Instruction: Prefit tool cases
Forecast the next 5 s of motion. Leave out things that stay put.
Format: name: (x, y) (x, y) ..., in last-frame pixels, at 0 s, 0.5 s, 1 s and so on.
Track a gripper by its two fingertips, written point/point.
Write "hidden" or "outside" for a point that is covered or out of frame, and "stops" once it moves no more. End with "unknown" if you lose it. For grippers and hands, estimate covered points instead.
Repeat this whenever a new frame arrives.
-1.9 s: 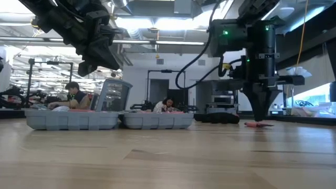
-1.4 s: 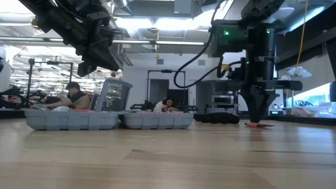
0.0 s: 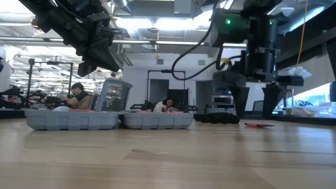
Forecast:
robot's left gripper: (118, 70)/(118, 70) (116, 71)/(116, 71) (116, 72)/(116, 72) (116, 72)/(116, 72) (117, 72)/(117, 72) (117, 72)/(117, 72) (117, 72)/(117, 72) (116, 72)/(116, 72) (116, 72)/(116, 72) (114, 76)/(114, 76) (120, 73)/(120, 73)
robot's right gripper: (242, 118)/(266, 118) (243, 126)/(266, 124) (246, 131)/(268, 129) (251, 131)/(261, 130) (242, 122)/(252, 121) (251, 120)/(261, 118) (239, 112)/(252, 110) (234, 115)/(248, 113) (243, 126)/(258, 125) (244, 137)/(256, 137) (244, 121)/(245, 121)

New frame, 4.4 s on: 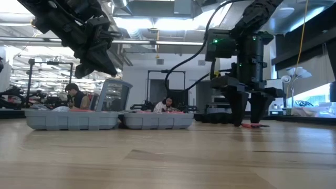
hex key set in red holder: (254, 125) (259, 126) (265, 126) (269, 126) (269, 126) (269, 126) (265, 126) (261, 126) (257, 126) stops
robot's left gripper: (116, 73)/(116, 73) (118, 75)/(118, 75) (119, 74)/(119, 74) (119, 75)/(119, 75) (119, 75)/(119, 75) (119, 75)/(119, 75) (117, 77)/(117, 77) (117, 77)/(117, 77) (116, 77)/(116, 77) (140, 85)/(140, 85) (197, 111)/(197, 111)
robot's right gripper: (245, 138)/(260, 137) (241, 128)/(241, 128) (264, 109)/(268, 108) (267, 123)/(271, 118) (273, 132)/(276, 127) (275, 140)/(275, 135) (270, 135)/(270, 133) (248, 113)/(248, 113) (262, 108)/(262, 108) (294, 93)/(294, 93) (296, 115)/(296, 115)

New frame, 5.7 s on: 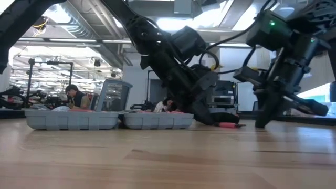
hex key set in red holder: (228, 125) (230, 126) (231, 126) (230, 124) (229, 121) (227, 115) (229, 119) (235, 128) (229, 128) (224, 129) (223, 129)
open gray plastic tool case: (109, 117) (101, 117) (97, 117) (97, 117) (97, 117) (97, 117) (97, 117) (97, 117) (92, 117) (81, 117) (70, 117)
robot's left gripper: (211, 129)/(211, 129) (204, 138)/(204, 138) (198, 129)/(198, 129) (209, 138)/(209, 138) (207, 139)/(207, 139) (205, 141)/(205, 141) (205, 141)/(205, 141) (205, 143)/(205, 143) (197, 153)/(197, 153) (183, 138)/(183, 138) (185, 144)/(185, 144)
robot's right gripper: (261, 133)/(261, 133) (247, 126)/(247, 126) (260, 130)/(260, 130) (251, 133)/(251, 133) (241, 125)/(241, 125) (233, 111)/(233, 111) (231, 107)/(240, 116) (239, 107)/(250, 124) (230, 127)/(238, 136) (230, 127)/(237, 134) (230, 137)/(235, 140)

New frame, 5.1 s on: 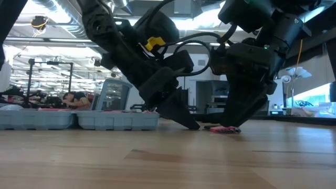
hex key set in red holder: (223, 129) (221, 129) (220, 129) (220, 129) (218, 123) (215, 118) (220, 119) (211, 104) (189, 85) (183, 79) (182, 77)
open gray plastic tool case: (68, 117) (66, 117) (63, 117) (60, 117) (60, 117) (60, 117) (58, 117) (55, 117) (55, 117) (61, 117) (104, 118)
robot's left gripper: (185, 148)/(185, 148) (181, 155)/(181, 155) (197, 155)/(197, 155) (198, 143)/(198, 143) (206, 144)/(206, 144) (203, 147)/(203, 147) (176, 128)/(176, 128) (130, 96)/(130, 96) (37, 98)/(37, 98) (24, 107)/(24, 107) (51, 113)/(51, 113)
robot's right gripper: (234, 141)/(237, 143) (235, 135)/(237, 139) (234, 134)/(237, 139) (233, 134)/(235, 139) (213, 126)/(219, 133) (215, 128)/(216, 130) (228, 132)/(228, 132) (217, 117)/(218, 117) (186, 89)/(187, 90) (182, 86)/(183, 87) (182, 83)/(183, 84)

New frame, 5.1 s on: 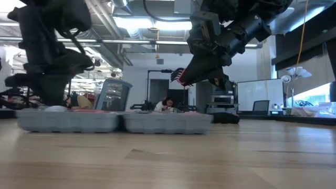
hex key set in red holder: (182, 77) (175, 71) (162, 64) (146, 57) (135, 60) (134, 78) (132, 97) (120, 104) (109, 103) (104, 101) (97, 102)
open gray plastic tool case: (114, 118) (140, 119) (150, 119) (150, 119) (150, 119) (150, 119) (150, 119) (137, 119) (120, 119) (117, 119) (117, 119)
robot's left gripper: (59, 112)/(59, 112) (94, 96)/(94, 96) (91, 86)/(91, 86) (95, 75)/(95, 75) (108, 56)/(108, 56) (100, 20)/(100, 20) (96, 26)/(96, 26) (96, 26)/(96, 26) (92, 32)/(92, 32) (91, 33)/(91, 33) (89, 36)/(89, 36)
robot's right gripper: (182, 83)/(183, 84) (176, 77)/(176, 78) (170, 68)/(170, 69) (172, 62)/(172, 64) (133, 72)/(134, 73) (126, 85)/(127, 86) (128, 100)/(130, 101) (121, 112)/(128, 114) (96, 105)/(111, 112) (87, 87)/(109, 98) (80, 80)/(101, 94)

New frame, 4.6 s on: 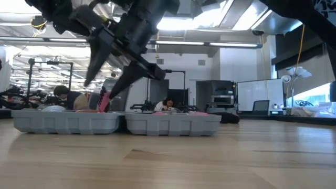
hex key set in red holder: (103, 101) (96, 103) (90, 104) (90, 104) (90, 104) (90, 104) (90, 104) (86, 110) stops
robot's left gripper: (90, 34)/(90, 34) (89, 36)/(89, 36) (88, 38)/(88, 38) (86, 40)/(86, 40) (84, 42)/(84, 42) (56, 35)/(56, 35) (31, 71)/(31, 71) (25, 99)/(25, 99) (33, 112)/(33, 112) (41, 125)/(41, 125) (45, 123)/(45, 123)
robot's right gripper: (89, 87)/(111, 98) (79, 78)/(100, 92) (96, 63)/(109, 77) (98, 78)/(101, 81) (86, 88)/(88, 89) (91, 99)/(91, 99) (91, 99)/(90, 99) (92, 103)/(92, 102) (108, 107)/(108, 107) (100, 105)/(100, 105) (85, 108)/(85, 108)

